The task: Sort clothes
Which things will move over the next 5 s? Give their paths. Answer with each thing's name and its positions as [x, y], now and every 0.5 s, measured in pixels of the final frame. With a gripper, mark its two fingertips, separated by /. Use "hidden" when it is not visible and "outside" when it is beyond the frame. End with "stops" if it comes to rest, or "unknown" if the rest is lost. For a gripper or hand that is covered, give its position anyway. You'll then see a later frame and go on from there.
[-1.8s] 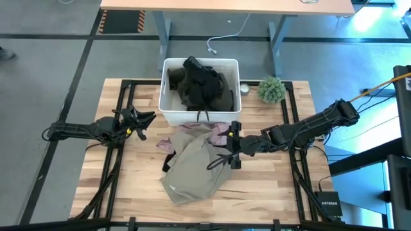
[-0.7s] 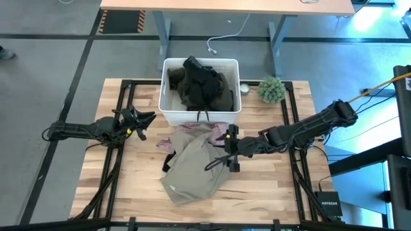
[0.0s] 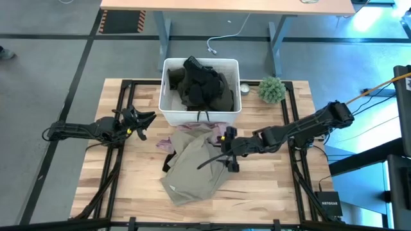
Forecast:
right gripper: [214, 141]/[214, 148] [207, 142]/[207, 157] [206, 143]/[205, 158] [204, 143]/[203, 159] [202, 144]/[200, 160] [202, 144]/[200, 160] [202, 144]/[200, 160] [203, 148]/[201, 157] [203, 150]/[203, 153] [206, 144]/[205, 147] [208, 141]/[207, 145]

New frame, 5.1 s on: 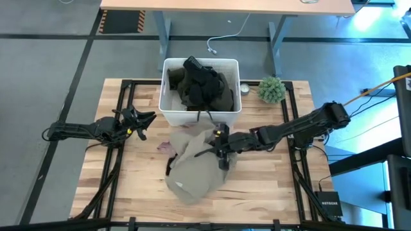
beige garment: [198, 162] [200, 166] [200, 167] [200, 167] [201, 156] [203, 129] [205, 101] [207, 94] [209, 87] [205, 91] [206, 90]
right gripper: [208, 141]/[207, 144] [204, 139]/[202, 155] [201, 142]/[200, 155] [199, 144]/[198, 154] [201, 134]/[200, 141] [208, 105]/[208, 110] [216, 76]/[215, 80] [214, 71]/[213, 74] [213, 66]/[212, 69] [206, 78]/[202, 88] [208, 73]/[200, 86]

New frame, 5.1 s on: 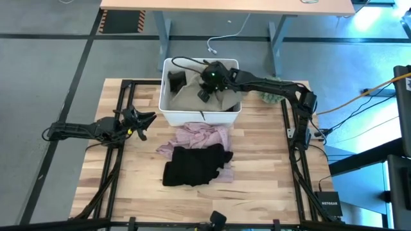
right gripper: [208, 72]/[200, 85] [208, 71]/[200, 85] [208, 77]/[203, 92] [210, 94]/[208, 111] [207, 109]/[207, 127] [206, 119]/[208, 136] [207, 122]/[209, 139] [210, 132]/[213, 149] [213, 147]/[218, 164] [207, 160]/[213, 176] [204, 161]/[210, 177]

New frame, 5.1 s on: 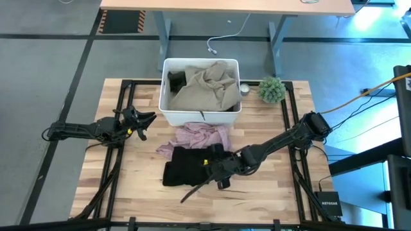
black garment: [195, 165] [195, 165] [193, 163] [191, 159] [193, 157] [195, 118] [198, 81] [201, 85] stops
right gripper: [204, 160]/[209, 176] [201, 163]/[207, 179] [198, 165]/[203, 177] [199, 164]/[200, 167] [203, 155]/[203, 158] [211, 118]/[211, 120] [216, 85]/[214, 87] [209, 87]/[209, 90] [208, 90]/[206, 95] [210, 86]/[206, 97] [211, 83]/[206, 99]

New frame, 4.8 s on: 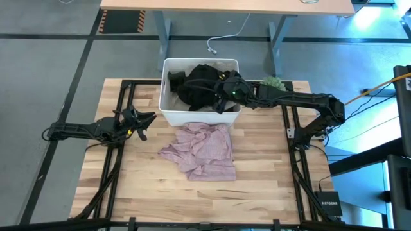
right gripper: [211, 83]/[206, 99] [211, 83]/[206, 99] [214, 79]/[208, 95] [216, 109]/[214, 125] [213, 136]/[215, 151] [207, 150]/[211, 164] [208, 143]/[209, 160] [206, 137]/[204, 155] [196, 134]/[195, 150] [194, 132]/[193, 149] [193, 135]/[193, 149]

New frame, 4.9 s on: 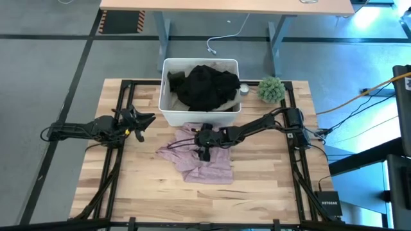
pink garment: [200, 155] [199, 156] [199, 156] [202, 151] [195, 102] [204, 71] [204, 91] [205, 89] stops
left gripper: [155, 114]/[156, 117] [155, 114]/[156, 117] [155, 113]/[156, 117] [155, 114]/[156, 117] [154, 112]/[155, 116] [154, 112]/[155, 116] [154, 112]/[155, 116] [154, 112]/[155, 116] [154, 113]/[156, 117] [156, 118]/[156, 121] [157, 123]/[157, 125]
right gripper: [193, 133]/[193, 150] [194, 142]/[194, 146] [194, 142]/[194, 145] [199, 140]/[199, 142] [207, 103]/[206, 106] [213, 64]/[212, 67] [204, 84]/[202, 90] [209, 74]/[203, 89] [221, 74]/[214, 88] [234, 97]/[230, 106] [246, 120]/[245, 124]

